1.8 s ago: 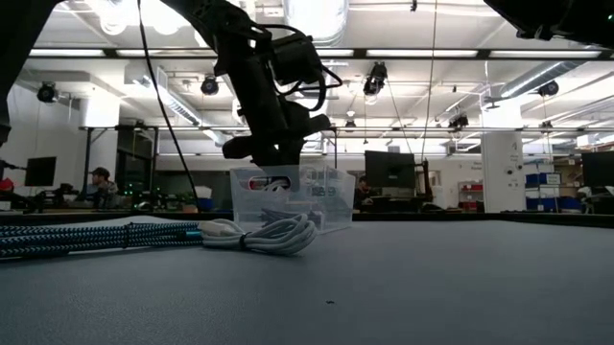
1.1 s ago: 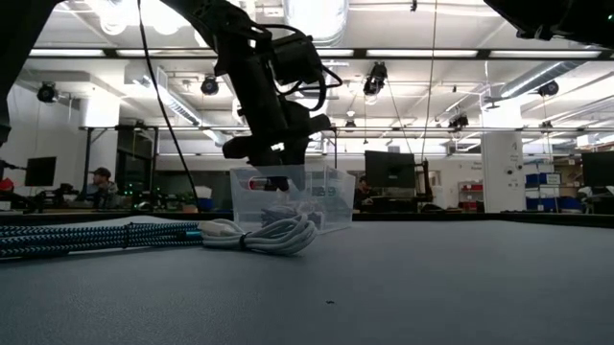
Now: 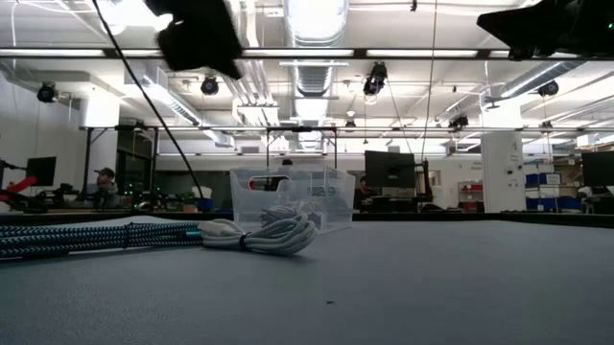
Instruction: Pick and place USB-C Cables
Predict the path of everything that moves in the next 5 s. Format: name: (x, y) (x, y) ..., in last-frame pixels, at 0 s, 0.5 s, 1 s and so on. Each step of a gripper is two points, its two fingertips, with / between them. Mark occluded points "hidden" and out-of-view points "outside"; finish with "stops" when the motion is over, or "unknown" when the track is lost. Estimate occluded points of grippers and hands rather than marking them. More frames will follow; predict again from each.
blue and black braided cable: (100, 239) (100, 239) (100, 239) (100, 237) (119, 187) (206, 68) (273, 20) (301, 36) (311, 45) stops
robot's left gripper: (241, 71)/(242, 49) (144, 193)/(151, 183) (133, 241)/(141, 238) (132, 248)/(134, 248) (152, 200)/(152, 199) (246, 40)/(246, 38) outside (317, 1)/outside (322, 11)/(323, 9) (321, 13)/(322, 11) (319, 21)/(320, 19)
robot's right gripper: (475, 38)/(475, 38) (475, 38)/(475, 38) (475, 38)/(475, 38) (475, 38)/(475, 38) (472, 42)/(472, 43) (456, 57)/(456, 57) (438, 41)/(438, 41) (417, 28)/(417, 28) outside outside outside

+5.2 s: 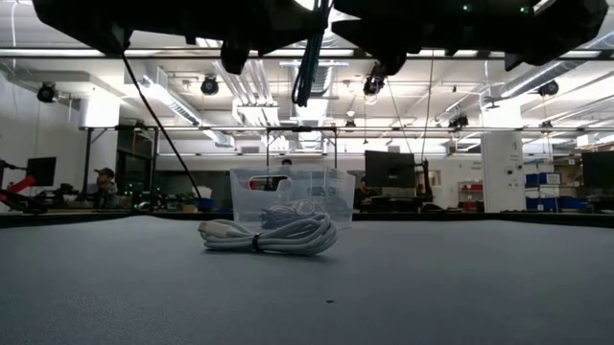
blue and black braided cable: (310, 50) (310, 50) (319, 48) (340, 49) (349, 46) (337, 53) (322, 71) (309, 92) (306, 122) (303, 147) (302, 170)
robot's left gripper: (319, 23)/(320, 21) (319, 23)/(320, 21) (315, 23)/(321, 13) (288, 7)/outside outside outside outside outside stops
robot's right gripper: outside/(331, 15) outside/(309, 0) outside (327, 4)/(327, 4) (328, 7)/(328, 7) (317, 37)/(317, 37) (302, 63)/(302, 63) (290, 86)/(289, 85) (295, 126)/(294, 126) (288, 154)/(288, 154) (287, 170)/(287, 170)

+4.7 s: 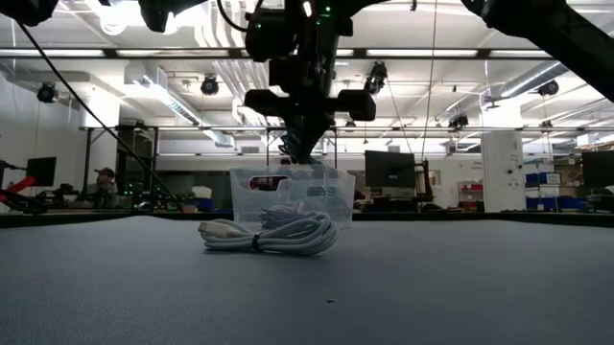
blue and black braided cable: (301, 156) (302, 179) (303, 202) (303, 213) (301, 216) stops
robot's left gripper: outside outside outside outside outside outside outside outside (238, 17)/(238, 2) (267, 34)/(266, 11) (268, 70)/(265, 46)
robot's right gripper: (288, 159)/(288, 159) (288, 185)/(288, 185) (291, 209)/(291, 209) (290, 219)/(289, 219) (293, 216)/(281, 214) (288, 177)/(274, 174) (308, 108)/(305, 109) (280, 72)/(279, 72) (337, 77)/(335, 77) (389, 52)/(388, 52) (414, 28)/(413, 29)

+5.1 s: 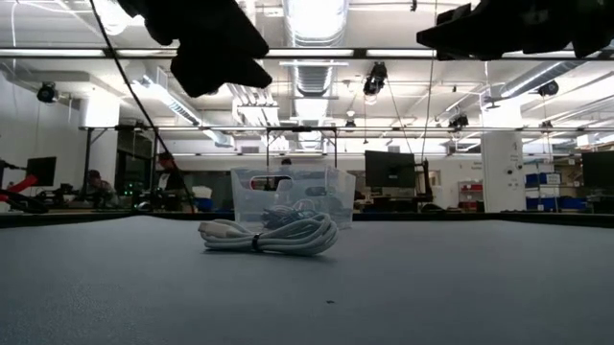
white cable with black tie: (270, 236) (270, 236) (270, 236) (272, 234) (275, 233) (277, 231) (298, 169) (320, 106) (309, 120) (303, 135) (301, 158)
robot's left gripper: (268, 75)/(264, 49) (276, 128)/(269, 115) (282, 176)/(271, 173) (274, 239)/(262, 249) (270, 245)/(265, 249) (274, 235)/(272, 237) (284, 190)/(282, 191) (322, 105)/(323, 103) (313, 123)/(316, 122) (307, 136)/(311, 135) (307, 161)/(311, 160)
robot's right gripper: (417, 28)/(415, 28) (441, 22)/(439, 22) (458, 21)/(457, 21) (457, 25)/(456, 25) (456, 26)/(455, 26) (456, 30)/(455, 30) (469, 28)/(468, 28) (479, 24)/(478, 24) (482, 22)/(480, 22) (479, 27)/(478, 27) (479, 28)/(478, 28)

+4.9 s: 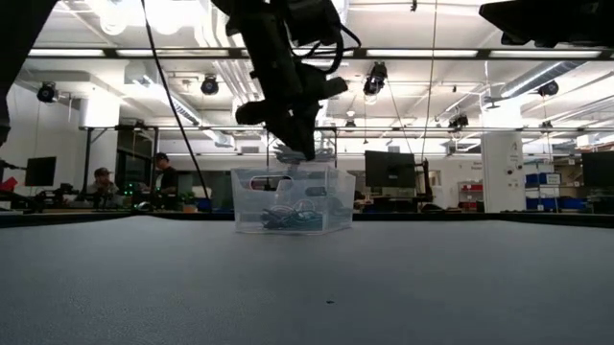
white cable with black tie: (302, 153) (298, 175) (294, 188) (295, 195) (296, 202) stops
robot's left gripper: (307, 156)/(311, 156) (306, 177)/(309, 177) (303, 193)/(307, 193) (302, 198)/(306, 199) (299, 198)/(309, 199) (311, 130)/(317, 132) (303, 45)/(304, 43) (244, 21)/(244, 21) (184, 32)/(184, 32) (150, 46)/(150, 46) (137, 47)/(137, 47)
robot's right gripper: (479, 28)/(478, 28) (479, 28)/(478, 28) (479, 28)/(478, 28) (479, 28)/(478, 28) (479, 28)/(478, 28) (478, 38)/(477, 38) (486, 31)/(485, 31) (488, 33)/(486, 33) (487, 36)/(486, 36) (498, 22)/(497, 22) (507, 22)/(506, 22)

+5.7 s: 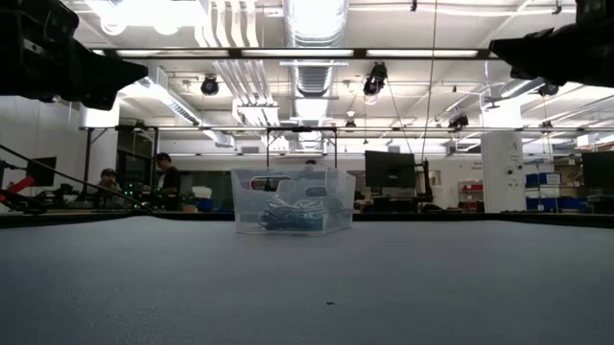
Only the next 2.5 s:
robot's left gripper: (140, 74)/(140, 74) (142, 81)/(142, 81) (143, 85)/(143, 85) (143, 89)/(143, 89) (144, 96)/(144, 96) (145, 104)/(145, 104)

